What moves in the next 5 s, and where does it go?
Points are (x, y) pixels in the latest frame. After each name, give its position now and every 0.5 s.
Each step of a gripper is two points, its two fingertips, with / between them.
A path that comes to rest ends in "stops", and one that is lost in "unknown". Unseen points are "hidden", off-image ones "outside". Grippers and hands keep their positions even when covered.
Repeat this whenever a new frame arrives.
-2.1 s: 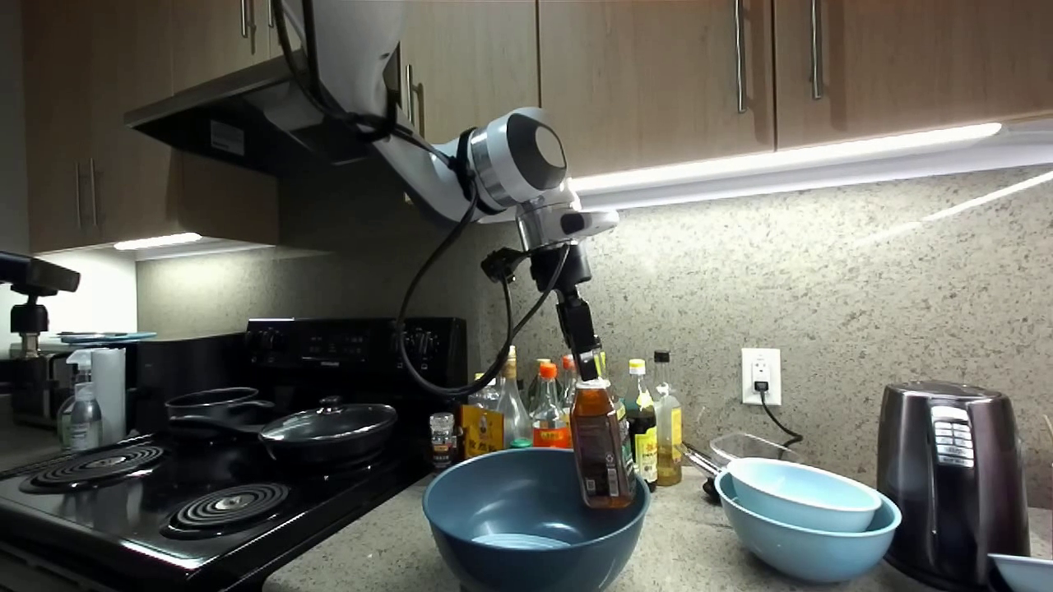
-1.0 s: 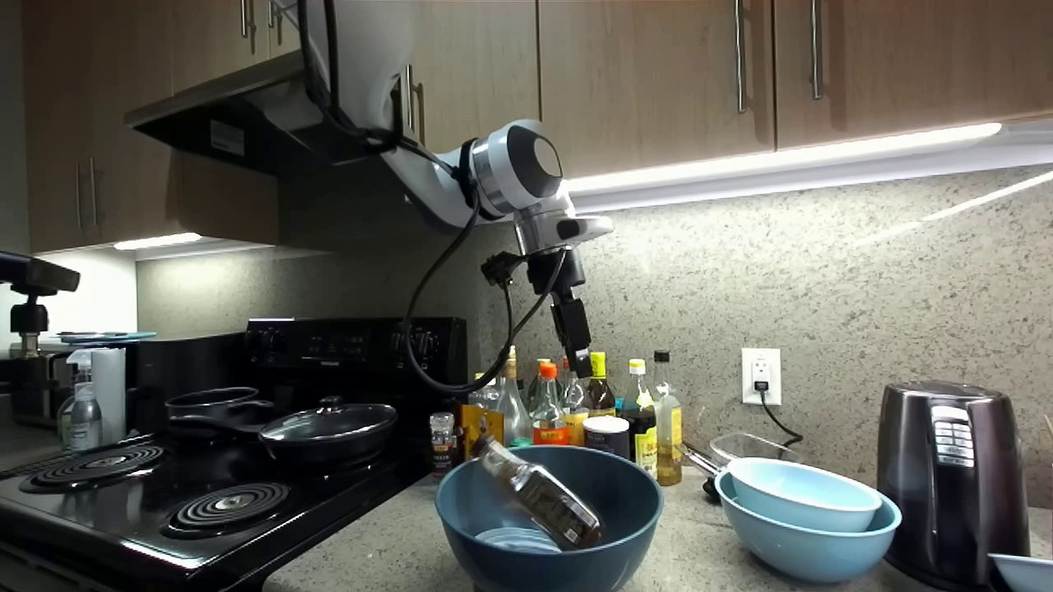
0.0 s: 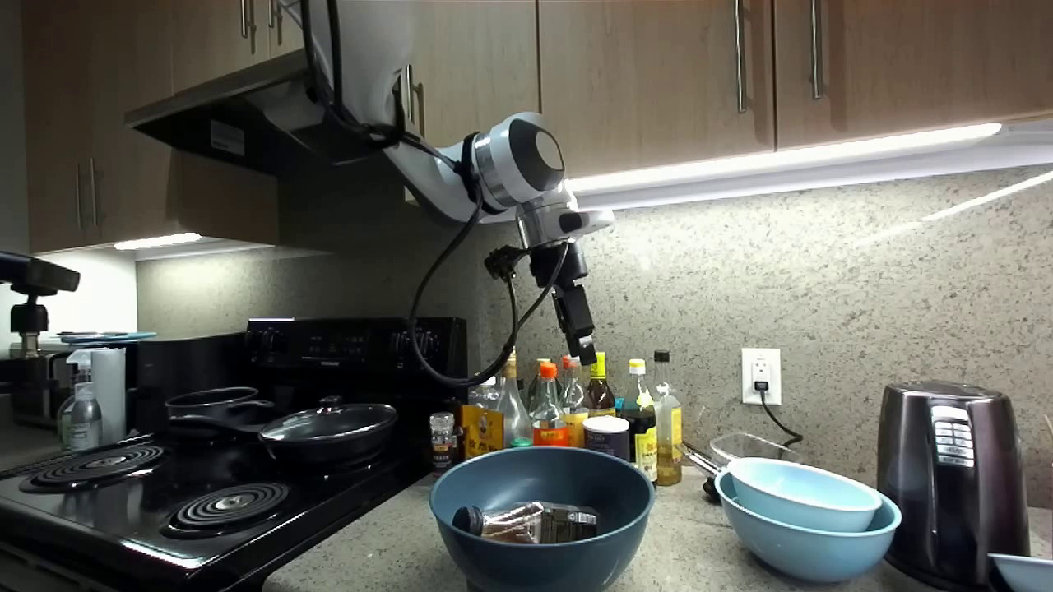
gripper: (590, 363)/(580, 356) (589, 369)/(579, 362) (566, 415)/(551, 398) (564, 421)/(549, 403) (560, 470)/(543, 451) (564, 496)/(544, 475) (555, 499)/(536, 478) (534, 524)/(516, 500) (527, 530)/(511, 502) (531, 533)/(508, 506) (533, 542)/(498, 515)

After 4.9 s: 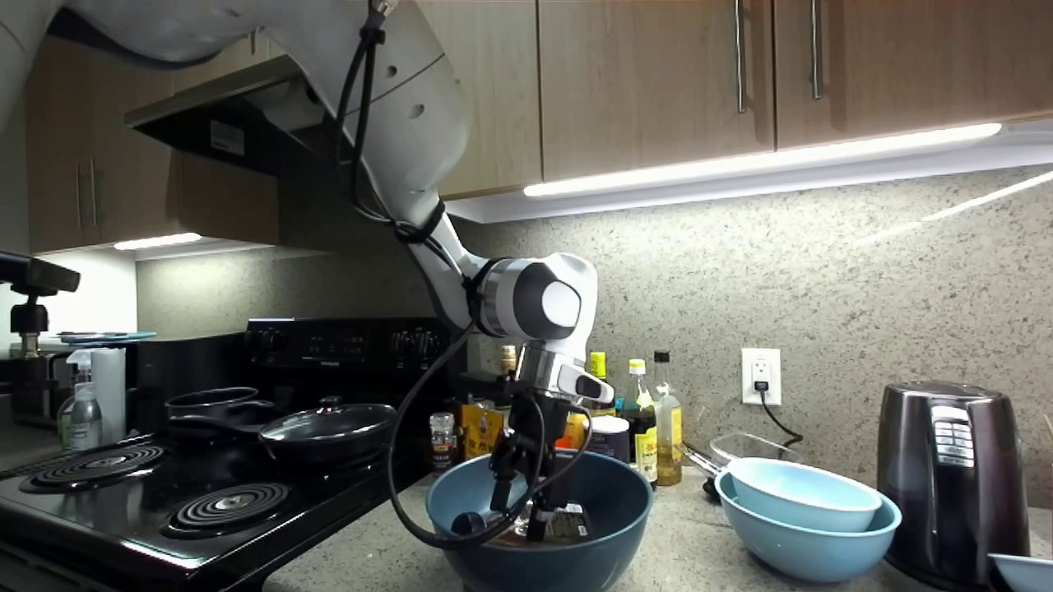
iced tea bottle with dark cap: (526, 525) (526, 525) (531, 525) (535, 524) (539, 521) (548, 514) stops
large dark blue bowl: (540, 521) (540, 521) (545, 521) (553, 520) (559, 520) (569, 518) stops
gripper: (533, 540)/(499, 513) (534, 543)/(498, 516) (528, 539)/(502, 519) (527, 530)/(506, 515) (527, 524)/(509, 510) (532, 511)/(518, 499) (535, 495)/(527, 487) (531, 496)/(512, 478) (527, 490)/(506, 470) (526, 494)/(505, 473) (515, 511)/(496, 488)

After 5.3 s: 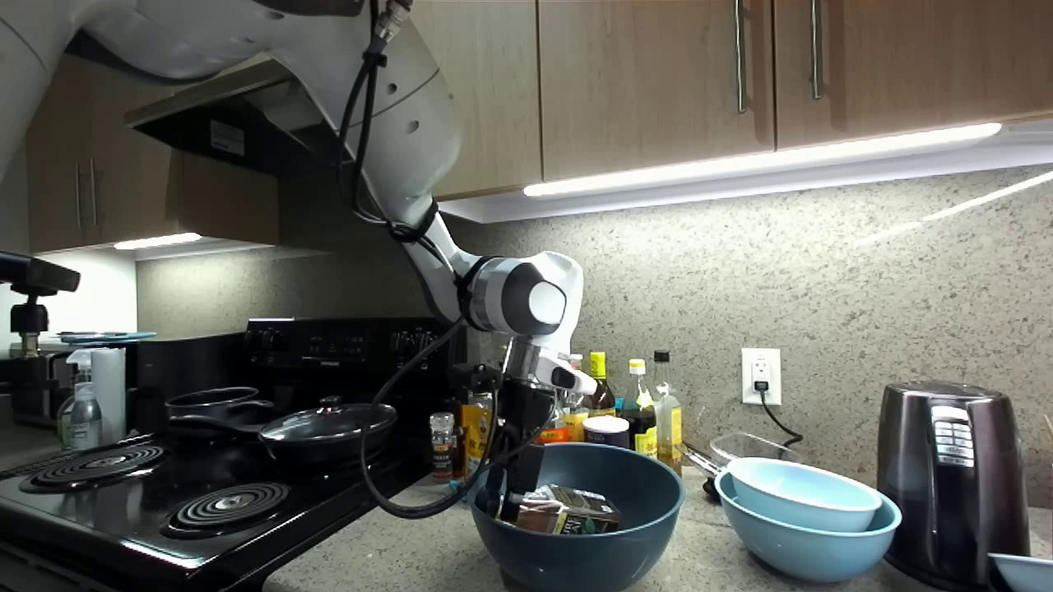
iced tea bottle with dark cap: (553, 511) (553, 510) (561, 506) (588, 488) (600, 469) (600, 455) (583, 444) (563, 449) (560, 449) (563, 443) (566, 433)
gripper: (508, 519)/(492, 496) (502, 521)/(495, 509) (506, 519)/(499, 508) (543, 488)/(535, 478) (555, 478)/(547, 468) (556, 460)/(549, 452) (539, 450)/(532, 442) (510, 459)/(503, 451) (511, 459)/(504, 451) (514, 454)/(507, 447) (519, 442)/(512, 434)

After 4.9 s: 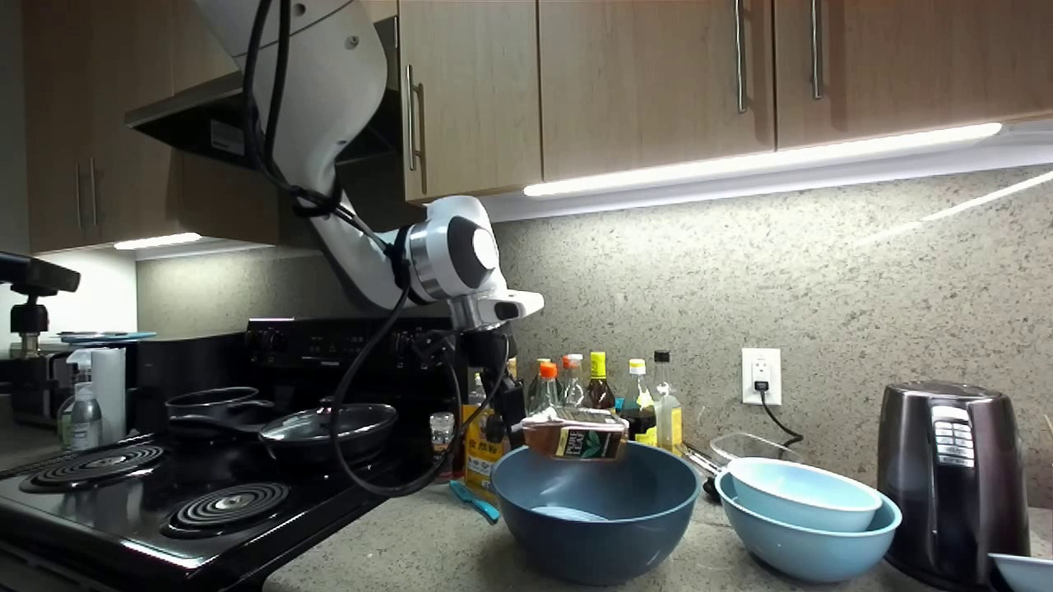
iced tea bottle with dark cap: (566, 434) (566, 431) (567, 426) (563, 413) (550, 410) (534, 419) (517, 429) (503, 438) (490, 447) (498, 439) (503, 429)
large dark blue bowl: (596, 510) (596, 510) (596, 510) (596, 510) (596, 510) (596, 510) (596, 510) (588, 507) (575, 502) (579, 505) (586, 510)
gripper: (518, 445)/(511, 437) (519, 442)/(512, 434) (519, 445)/(511, 438) (523, 426)/(516, 421) (496, 421)/(488, 417) (472, 433)/(463, 430) (473, 437)/(464, 434) (456, 453)/(447, 449) (442, 462)/(432, 459) (450, 460)/(441, 457) (469, 442)/(463, 439)

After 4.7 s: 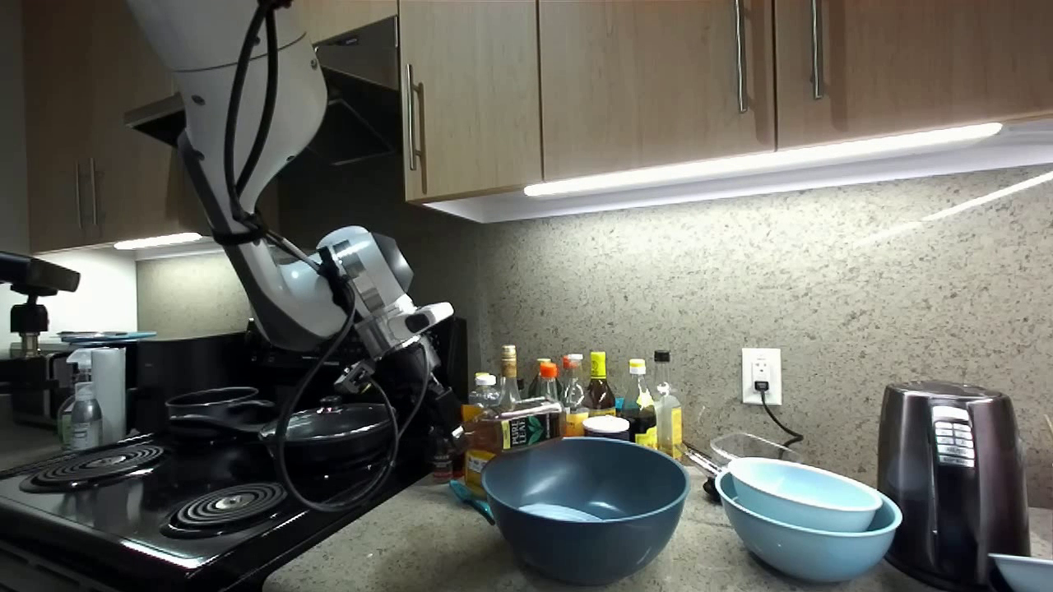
iced tea bottle with dark cap: (508, 429) (498, 429) (487, 428) (476, 426) (461, 403) (447, 398) (447, 430) (447, 462) (445, 469) (441, 499) (444, 525)
gripper: (465, 450)/(457, 447) (458, 443)/(451, 441) (435, 448)/(428, 446) (435, 454)/(428, 452) (419, 429)/(412, 428) (406, 422)/(399, 422) (405, 464)/(397, 462) (410, 481)/(401, 479) (411, 485)/(402, 483) (405, 515)/(396, 512) (408, 515)/(393, 510)

